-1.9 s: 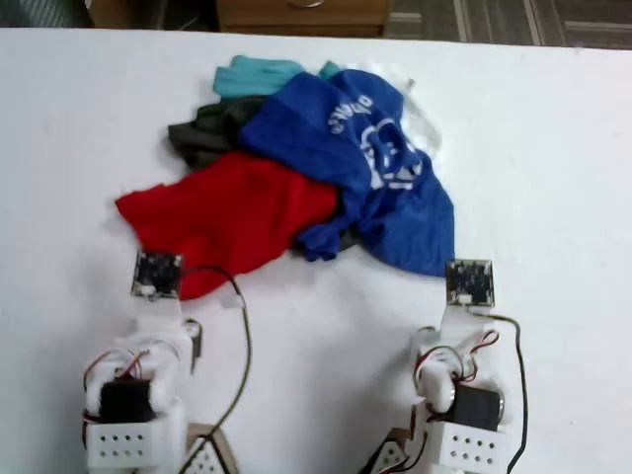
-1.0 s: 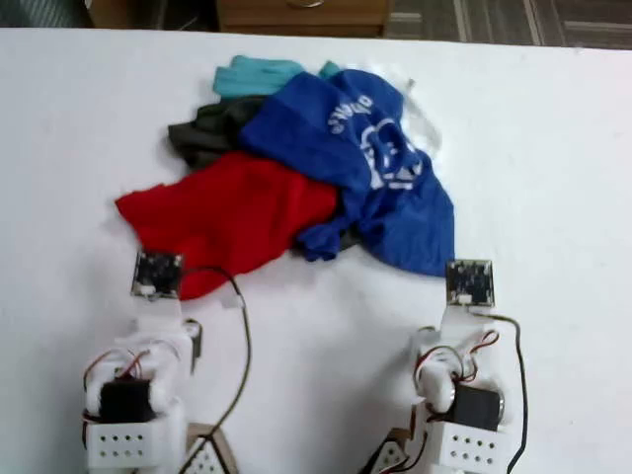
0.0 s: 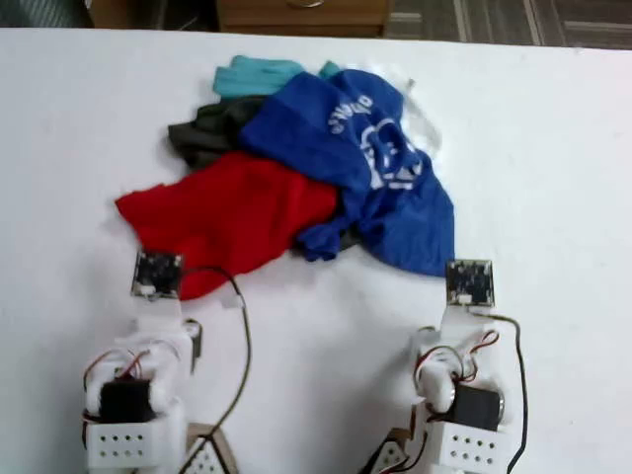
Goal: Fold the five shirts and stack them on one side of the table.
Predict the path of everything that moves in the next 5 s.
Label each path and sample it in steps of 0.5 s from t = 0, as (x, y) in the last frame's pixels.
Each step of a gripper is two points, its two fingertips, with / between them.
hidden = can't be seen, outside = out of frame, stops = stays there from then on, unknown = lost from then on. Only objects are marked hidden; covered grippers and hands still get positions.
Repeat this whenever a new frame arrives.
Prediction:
blue shirt: (361, 168) (361, 168) (361, 168) (361, 168) (361, 168) (361, 168) (363, 170) (311, 165) (147, 194) (62, 217) (63, 216)
red shirt: (229, 217) (229, 217) (229, 217) (229, 217) (229, 217) (229, 217) (224, 217) (165, 215) (53, 267) (2, 305) (3, 308)
left gripper: (170, 318)/(181, 320) (171, 296)/(190, 297) (171, 274)/(199, 274) (169, 250)/(210, 256) (184, 188)/(236, 209) (235, 145)/(287, 169) (263, 151)/(293, 164) (158, 143)/(172, 148) outside outside outside

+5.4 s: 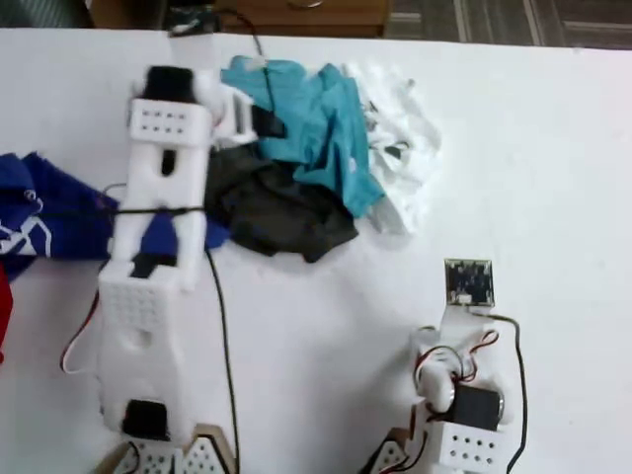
red shirt: (3, 311) (3, 324) (2, 336) (2, 344) hidden hidden hidden (2, 367) (3, 364) stops
black shirt: (251, 184) (202, 185) (153, 187) (105, 200) (59, 230) (32, 252) stops
teal shirt: (303, 124) (253, 129) (204, 134) (149, 149) (87, 182) (48, 209) stops
left gripper: (217, 123)/(283, 128) (145, 129)/(191, 131) (73, 135)/(98, 134) (30, 138)/(42, 136) outside outside outside (28, 160)/(89, 152) (57, 171)/(118, 172) (76, 180)/(136, 187) (77, 184)/(136, 196)
right gripper: (438, 331)/(450, 331) (438, 331)/(450, 331) (438, 331)/(450, 331) (437, 329)/(450, 329) (435, 323)/(448, 323) (433, 319)/(447, 319) (427, 286)/(443, 285) (442, 237)/(464, 234) (377, 165)/(407, 159) (323, 133)/(356, 124) (293, 154)/(319, 145)

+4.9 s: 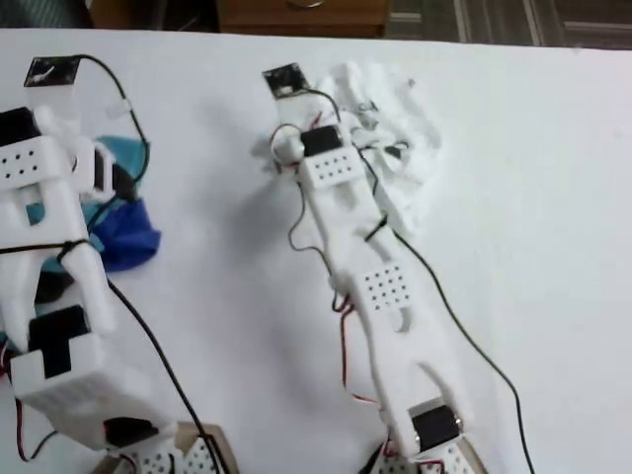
white printed shirt: (361, 142) (361, 142) (363, 139) (360, 143) (357, 146) (357, 147) (360, 145) (365, 138) (370, 131) (339, 141) (336, 165)
right gripper: (292, 154)/(322, 144) (296, 154)/(309, 149) (306, 116)/(319, 112) (324, 94)/(353, 88) (314, 120)/(354, 110) (287, 179)/(314, 168) (299, 161)/(313, 155) (311, 99)/(324, 94) (321, 35)/(334, 31) (297, 4)/(312, 3) (313, 52)/(326, 48)

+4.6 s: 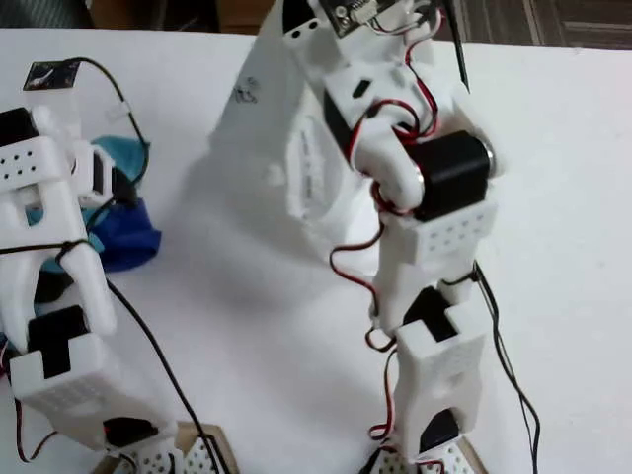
white printed shirt: (331, 143) (338, 170) (339, 175) (341, 180) (342, 184) (342, 184) (342, 184) (342, 184) (343, 180) (354, 177) (371, 185)
left gripper: (76, 188)/(136, 199) (76, 188)/(136, 199) (76, 188)/(136, 199) (76, 188)/(136, 199) (76, 188)/(136, 199) (76, 188)/(136, 199) (76, 188)/(136, 199) (76, 188)/(136, 199) (76, 188)/(136, 199) (77, 188)/(138, 202) (95, 190)/(153, 208)
right gripper: (291, 0)/(306, 0) (318, 65)/(331, 60) (333, 79)/(357, 72) (349, 92)/(382, 84) (348, 120)/(390, 109) (319, 208)/(359, 190) (347, 269)/(381, 247) (371, 283)/(390, 269) (375, 240)/(387, 234) (401, 152)/(416, 148) (443, 60)/(461, 60)

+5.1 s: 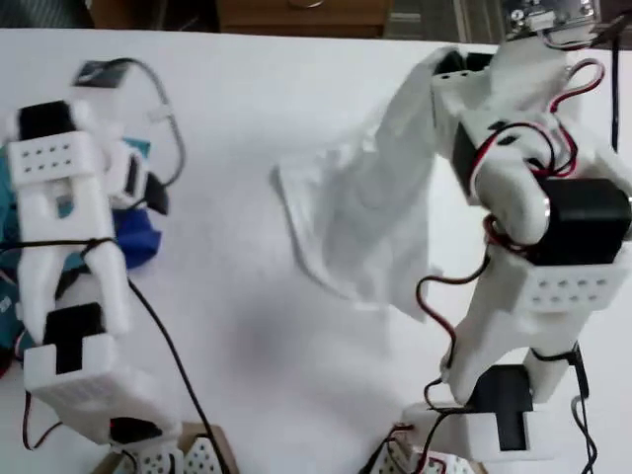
white printed shirt: (375, 194) (395, 202) (398, 205) (399, 207) (375, 206) (318, 196) (304, 207) (304, 207) (304, 207) (306, 203) (309, 199)
left gripper: (111, 191)/(166, 211) (225, 215)/(261, 259) (304, 247)/(334, 289) (320, 265)/(344, 299) (277, 234)/(289, 247) (205, 212)/(213, 221) (182, 244)/(195, 260) (185, 241)/(223, 277) (202, 272)/(235, 307) (203, 259)/(228, 285) (204, 247)/(221, 264)
right gripper: (451, 53)/(469, 54) (500, 117)/(513, 118) (520, 147)/(533, 150) (527, 159)/(539, 163) (479, 178)/(492, 180) (406, 190)/(418, 189) (389, 232)/(402, 229) (404, 227)/(417, 226) (404, 227)/(417, 226) (415, 215)/(428, 214) (427, 202)/(440, 202)

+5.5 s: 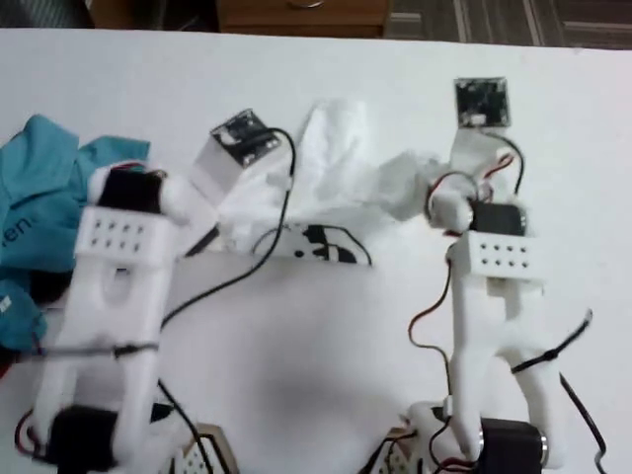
white printed shirt: (311, 196) (314, 210) (315, 222) (314, 225) (313, 226) (312, 227) (313, 226) (316, 223) (319, 221) (329, 228) (341, 242)
left gripper: (205, 235)/(214, 242) (219, 276)/(228, 285) (222, 305)/(240, 324) (215, 312)/(245, 342) (218, 314)/(240, 337) (221, 317)/(235, 331) (207, 301)/(216, 311) (166, 257)/(176, 269) (125, 214)/(136, 227) (109, 180)/(124, 196) (120, 169)/(140, 187)
right gripper: (438, 190)/(451, 190) (443, 223)/(456, 224) (445, 244)/(458, 245) (445, 246)/(458, 247) (445, 246)/(458, 247) (445, 246)/(458, 247) (461, 228)/(475, 230) (500, 183)/(516, 187) (539, 138)/(557, 144) (589, 124)/(601, 131) (628, 144)/(630, 150)

